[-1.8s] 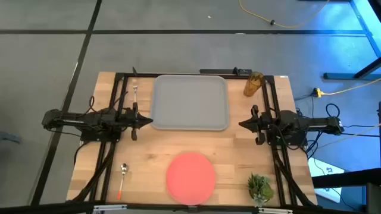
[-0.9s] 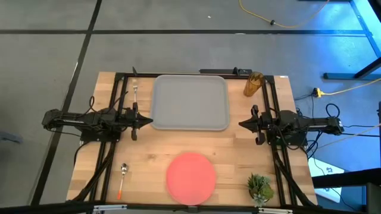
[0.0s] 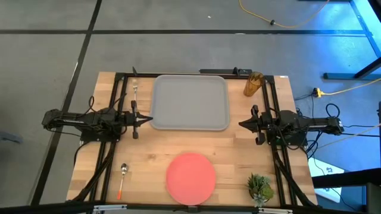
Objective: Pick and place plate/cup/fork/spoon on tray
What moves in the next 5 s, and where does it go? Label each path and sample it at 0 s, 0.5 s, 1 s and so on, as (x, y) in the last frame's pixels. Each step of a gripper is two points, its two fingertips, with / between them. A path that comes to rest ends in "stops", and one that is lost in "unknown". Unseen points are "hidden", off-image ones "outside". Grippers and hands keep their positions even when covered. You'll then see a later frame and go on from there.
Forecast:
robot's left gripper: (153, 118)/(153, 118) (147, 110)/(147, 110) (132, 110)/(132, 110) (130, 118)/(130, 118) (126, 124)/(127, 124) (127, 124)/(128, 124) (127, 115)/(130, 116) (132, 103)/(135, 102) (133, 95)/(136, 95) (135, 104)/(138, 104) (134, 96)/(137, 96)

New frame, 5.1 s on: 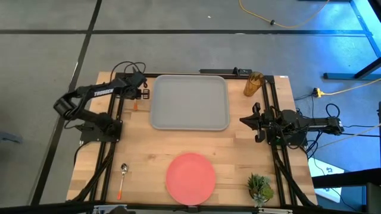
fork with orange handle: (135, 98) (135, 98) (135, 98) (136, 99) (136, 99) (137, 100) (139, 101) (149, 102) (159, 103) stops
robot's left gripper: (135, 95)/(138, 95) (134, 93)/(137, 93) (134, 95)/(136, 95) (134, 97)/(136, 97) (136, 98)/(137, 98) (138, 101)/(138, 101) (141, 100)/(141, 100) (153, 97)/(153, 97) (162, 100)/(162, 100) stops

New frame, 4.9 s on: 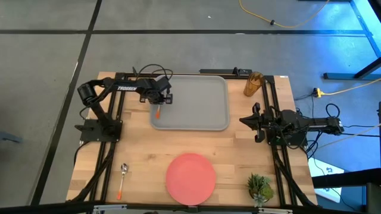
robot's left gripper: (160, 102)/(161, 102) (160, 100)/(162, 100) (153, 111)/(155, 111) (135, 145)/(137, 145) (124, 167)/(126, 167) (124, 180)/(126, 180) (121, 174)/(123, 175) (118, 175)/(120, 176) (116, 178)/(118, 179) (109, 173)/(111, 174) (118, 172)/(119, 174)

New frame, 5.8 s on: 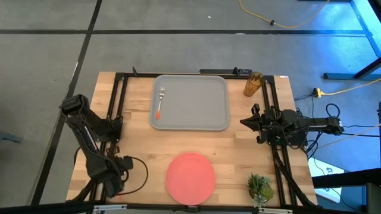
spoon with orange handle: (122, 181) (122, 181) (122, 181) (122, 182) (122, 183) (122, 184) (122, 184) (122, 184) (122, 185) (125, 183) (131, 179)
robot's left gripper: (120, 165)/(120, 168) (123, 161)/(123, 164) (122, 162)/(122, 164) (123, 163)/(122, 166) (122, 164)/(122, 167) (126, 163)/(125, 165) (124, 164)/(124, 166) (125, 165)/(124, 167) (126, 166)/(125, 167) (128, 165)/(128, 165) (134, 161)/(134, 161)

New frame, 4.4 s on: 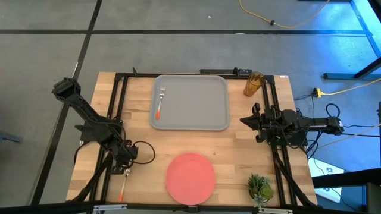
spoon with orange handle: (124, 184) (131, 179) (131, 178) (132, 177) (132, 177) (131, 177) (130, 177) (130, 177) (130, 177) (130, 177) (135, 174)
robot's left gripper: (128, 165)/(128, 165) (133, 162)/(133, 162) (135, 160)/(135, 160) (135, 158)/(135, 159) (134, 158)/(134, 159) (133, 158)/(133, 160) (135, 160)/(134, 161) (137, 158)/(136, 160) (137, 160)/(136, 162) stops

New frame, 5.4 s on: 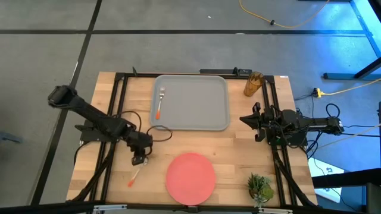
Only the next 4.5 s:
spoon with orange handle: (138, 172) (155, 146) (167, 117) (169, 105) (167, 104) stops
robot's left gripper: (145, 158)/(145, 158) (157, 131)/(157, 131) (166, 101)/(166, 101) (170, 91)/(170, 91) stops
robot's right gripper: (240, 119)/(240, 118) (240, 122)/(240, 122) (240, 130)/(240, 129) stops

